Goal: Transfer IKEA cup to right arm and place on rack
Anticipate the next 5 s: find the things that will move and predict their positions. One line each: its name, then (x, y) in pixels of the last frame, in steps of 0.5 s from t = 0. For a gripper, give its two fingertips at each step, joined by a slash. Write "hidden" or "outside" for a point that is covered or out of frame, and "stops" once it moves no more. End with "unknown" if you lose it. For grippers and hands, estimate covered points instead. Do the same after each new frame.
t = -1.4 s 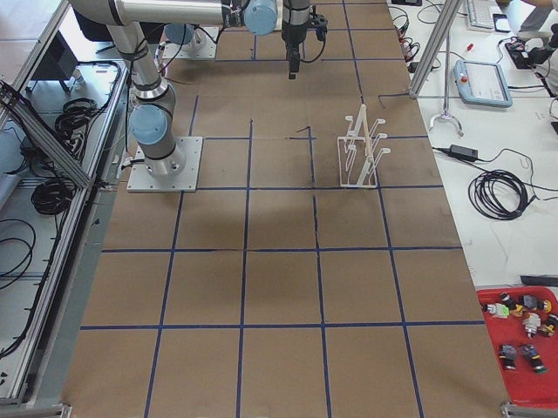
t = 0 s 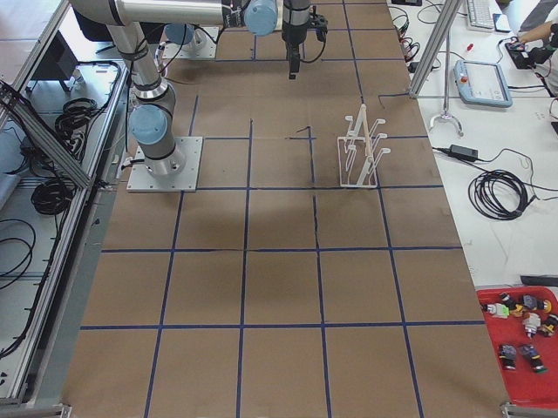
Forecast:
robot's left gripper: outside outside outside outside outside/(302, 5) (298, 10)/(298, 19) (296, 15)/(296, 24) (297, 16)/(297, 22) (302, 12)/(302, 12) outside outside
robot's right gripper: (289, 62)/(292, 79) (290, 61)/(293, 78) (300, 58)/(302, 76) (315, 51)/(319, 70) (323, 43)/(324, 66) (322, 36)/(318, 61) (319, 31)/(313, 56) (316, 30)/(309, 56) stops

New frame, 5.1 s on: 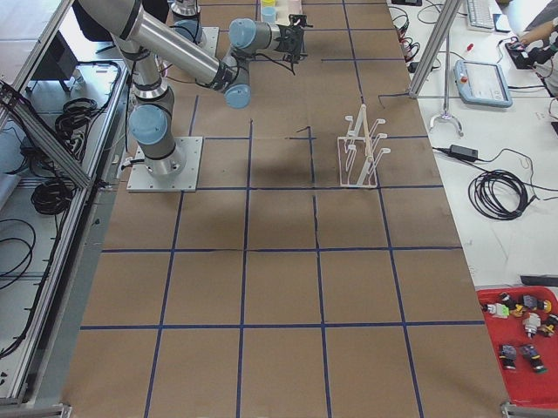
white cup: hidden hidden (338, 1) (332, 7) (323, 14) (313, 20) (308, 23) stops
robot's left gripper: outside outside outside outside/(331, 0) (315, 14)/(314, 14) (304, 19)/(303, 20) (299, 22)/(298, 22) stops
robot's right gripper: (312, 29)/(307, 54) (313, 26)/(307, 52) (315, 28)/(308, 53) (319, 30)/(309, 54) (318, 29)/(307, 52) (317, 29)/(303, 48) (312, 28)/(299, 47) (310, 26)/(295, 45) (313, 24)/(299, 42) (321, 20)/(306, 39) (321, 21)/(308, 37)

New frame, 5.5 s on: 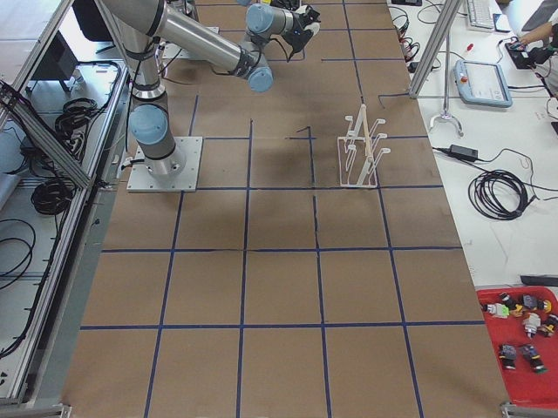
white cup: (308, 24) (308, 24) (315, 25) (337, 31) (357, 46) (375, 69) (393, 91) (397, 104) (394, 111) (387, 120) (379, 129)
robot's left gripper: (299, 21)/(298, 21) (305, 19)/(293, 20) (310, 10)/(294, 12) outside outside outside outside outside outside outside outside
robot's right gripper: (320, 23)/(309, 36) (320, 23)/(309, 36) (323, 22)/(312, 36) (346, 27)/(336, 42) (368, 39)/(363, 58) (389, 67)/(388, 85) (405, 83)/(407, 98) (412, 97)/(414, 111) (404, 102)/(406, 116) (397, 106)/(398, 120) (394, 104)/(396, 123)

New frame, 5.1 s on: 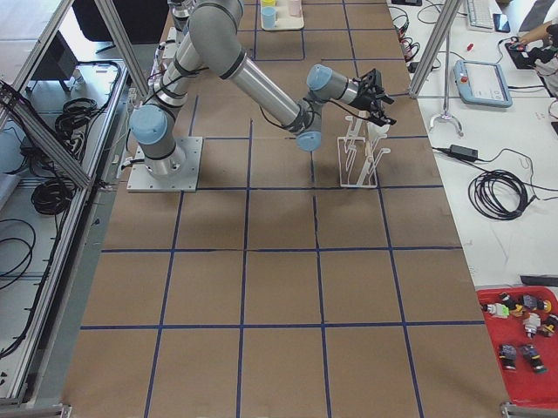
light blue cup: (269, 17) (269, 17) (269, 17) hidden hidden hidden hidden hidden hidden hidden (350, 1)
robot's left gripper: outside outside (271, 3)/(272, 13) (269, 10)/(271, 19) (269, 12)/(270, 20) (269, 17)/(270, 19) (273, 14)/(274, 14) outside outside outside outside
robot's right gripper: (394, 104)/(396, 123) (396, 91)/(399, 111) (389, 51)/(393, 70) (366, 31)/(369, 54) (347, 16)/(346, 44) (338, 16)/(331, 44) (329, 14)/(321, 41) stops

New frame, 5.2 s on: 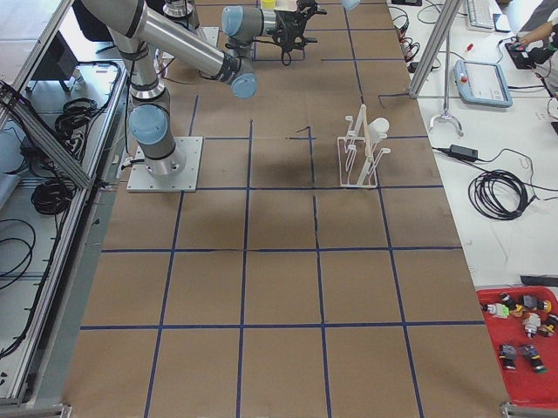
light blue cup: (350, 1) (333, 14) (319, 24) stops
robot's left gripper: outside (324, 13)/(324, 13) (309, 24)/(308, 24) (308, 24)/(307, 24) (307, 24)/(307, 25) (307, 24)/(307, 25) (307, 24)/(307, 24) (308, 24)/(307, 24) (308, 24)/(307, 24) (313, 22)/(302, 23) (318, 13)/(303, 17)
robot's right gripper: (327, 15)/(318, 40) (325, 18)/(315, 41) (321, 24)/(308, 45) (317, 28)/(303, 47) (320, 24)/(305, 43) (326, 22)/(311, 41) (330, 22)/(315, 40) stops

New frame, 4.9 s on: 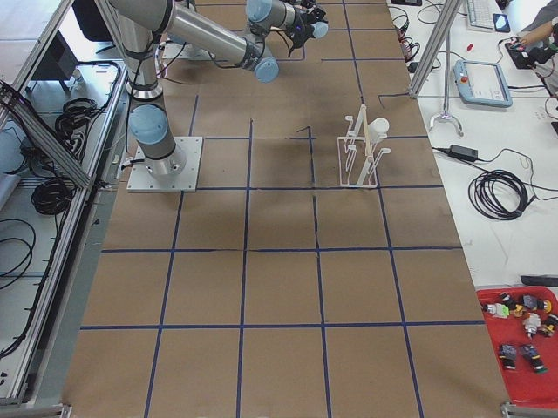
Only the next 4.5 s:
light blue cup: (316, 26) (332, 36) (347, 46) (363, 68) (380, 95) (387, 110) (393, 124) (398, 138) (392, 144) (385, 156)
robot's left gripper: (317, 16)/(301, 18) (328, 0)/(316, 3) outside outside outside outside stops
robot's right gripper: (327, 23)/(316, 37) (335, 29)/(324, 42) (358, 38)/(348, 55) (374, 61)/(368, 80) (390, 87)/(388, 105) (409, 109)/(409, 125) (410, 123)/(411, 138) (407, 128)/(408, 144) (400, 133)/(401, 148) (398, 133)/(399, 149)

